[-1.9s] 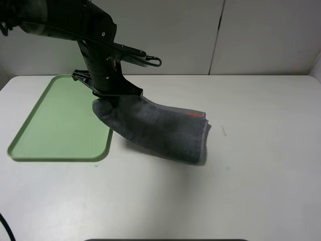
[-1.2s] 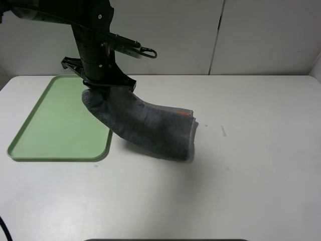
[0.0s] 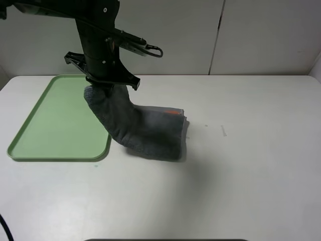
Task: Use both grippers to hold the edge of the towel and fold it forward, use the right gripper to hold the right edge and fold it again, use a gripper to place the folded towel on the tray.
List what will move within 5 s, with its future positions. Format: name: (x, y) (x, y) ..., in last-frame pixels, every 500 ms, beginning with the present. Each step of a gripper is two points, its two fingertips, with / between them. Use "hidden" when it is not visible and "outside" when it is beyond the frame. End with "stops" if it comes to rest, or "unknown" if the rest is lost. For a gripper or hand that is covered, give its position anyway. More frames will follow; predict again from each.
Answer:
gray towel with orange and white pattern: (136, 125) (148, 127) (157, 130) (158, 132) stops
black robot gripper: (106, 95)/(110, 96) (132, 95)/(137, 96) (153, 103)/(157, 104) (154, 110)/(159, 112) (155, 115)/(160, 117) (143, 109)/(170, 124) (140, 103)/(175, 125) (142, 97)/(178, 116) (135, 101)/(170, 115) (123, 109)/(157, 120) (126, 116)/(157, 127)

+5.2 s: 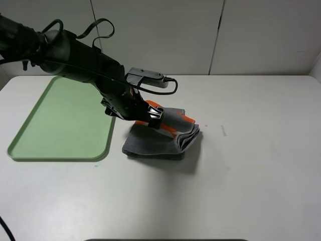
gray towel with orange and white pattern: (159, 132) (160, 132) (160, 130) (160, 129) (158, 130) (149, 127) (125, 117) (95, 110) (79, 108) (72, 108) (68, 110)
black robot gripper: (126, 118)/(156, 129) (136, 123)/(159, 132) (142, 125)/(156, 131) (148, 127)/(154, 130) (147, 127)/(152, 129) (139, 120)/(144, 123) (116, 106)/(121, 109) (86, 99)/(91, 101) (68, 97)/(77, 99) (56, 96)/(72, 99) (47, 95)/(71, 99)

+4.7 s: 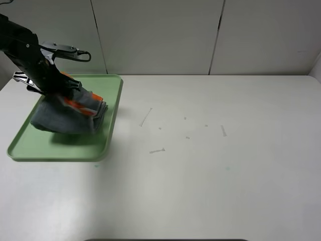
black robot gripper: (51, 96)/(70, 99) (44, 94)/(71, 98) (37, 93)/(73, 98) (29, 84)/(71, 91) (17, 75)/(66, 84) (4, 88)/(45, 99) (0, 131)/(17, 142) outside outside outside outside

